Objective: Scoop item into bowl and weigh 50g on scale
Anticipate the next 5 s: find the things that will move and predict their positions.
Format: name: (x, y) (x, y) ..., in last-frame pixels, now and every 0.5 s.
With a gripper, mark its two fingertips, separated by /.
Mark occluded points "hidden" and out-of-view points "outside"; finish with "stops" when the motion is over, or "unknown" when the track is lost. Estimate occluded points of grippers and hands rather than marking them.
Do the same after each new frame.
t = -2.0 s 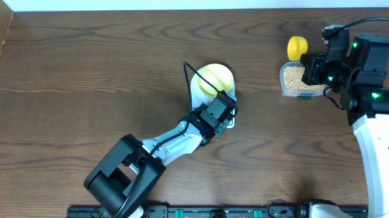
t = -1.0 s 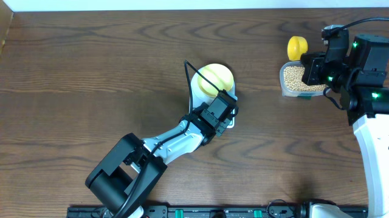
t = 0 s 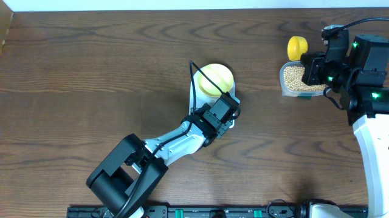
robot's left gripper: (216, 115)/(217, 115) (216, 114)/(217, 115) (214, 114)/(215, 115) (215, 115)/(216, 115) (218, 115)/(219, 116) (218, 115)/(219, 116) (217, 116)/(217, 116) (216, 116)/(218, 116) (200, 102)/(220, 114) (161, 96)/(185, 106) (158, 106)/(182, 122)

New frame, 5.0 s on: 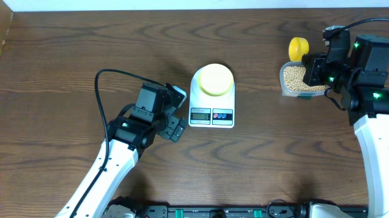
yellow scoop: (300, 51) (300, 50) (300, 50) (300, 50) (300, 51) (300, 52) (300, 53) (298, 58) (295, 72) (300, 86) (313, 64)
robot's left gripper: (158, 106)/(182, 122) (163, 95)/(186, 115) (159, 98)/(181, 119) (160, 92)/(179, 118) (158, 90)/(177, 115) stops
robot's right gripper: (303, 58)/(303, 58) (303, 58)/(303, 58) (303, 57)/(303, 57) (303, 59)/(303, 59) (303, 59)/(303, 59) (303, 59)/(303, 59) (303, 60)/(303, 60) (302, 64)/(302, 64) (299, 77)/(299, 77) (302, 92)/(302, 92) (321, 59)/(321, 59)

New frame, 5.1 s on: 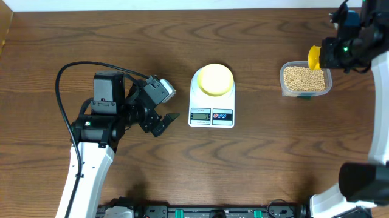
yellow scoop: (316, 58) (318, 64) (327, 64) (337, 62) (323, 67) (320, 71) (319, 76) (306, 78) stops
robot's right gripper: (320, 58)/(320, 58) (323, 63)/(323, 63) (331, 62)/(331, 62) (339, 60)/(339, 60) (325, 65)/(325, 65) (321, 70)/(321, 70) (320, 73)/(320, 73) (304, 76)/(304, 76) (305, 75)/(305, 75) (307, 73)/(307, 73) (316, 77)/(316, 77)

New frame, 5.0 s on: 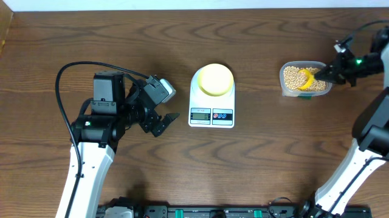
yellow scoop: (306, 79) (318, 76) (303, 67) (273, 61) (253, 61) (232, 61) (224, 72) (221, 67) (218, 66) (221, 55) (222, 57)
robot's right gripper: (316, 77)/(316, 77) (336, 78)/(336, 78) (322, 68)/(322, 68) (277, 60)/(277, 60) (241, 61)/(241, 61) (241, 57)/(241, 57) (229, 69)/(229, 69) (222, 65)/(222, 65) (216, 66)/(216, 66) (227, 54)/(227, 54) (224, 61)/(224, 61)

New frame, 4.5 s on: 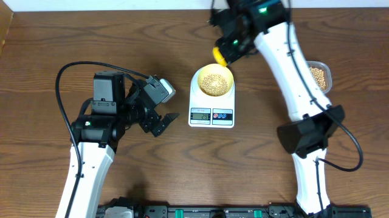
yellow scoop: (221, 55) (222, 57) (224, 59) (251, 54) (282, 52) (310, 61) (307, 70) (309, 72) (316, 75) (320, 76) (314, 76)
robot's right gripper: (227, 54)/(227, 54) (224, 61)/(224, 61) (224, 57)/(224, 57) (229, 55)/(229, 55) (292, 47)/(292, 47) (312, 64)/(312, 64) (308, 66)/(308, 66) (309, 73)/(309, 73) (315, 72)/(315, 72) (321, 71)/(321, 71) (310, 72)/(310, 72)

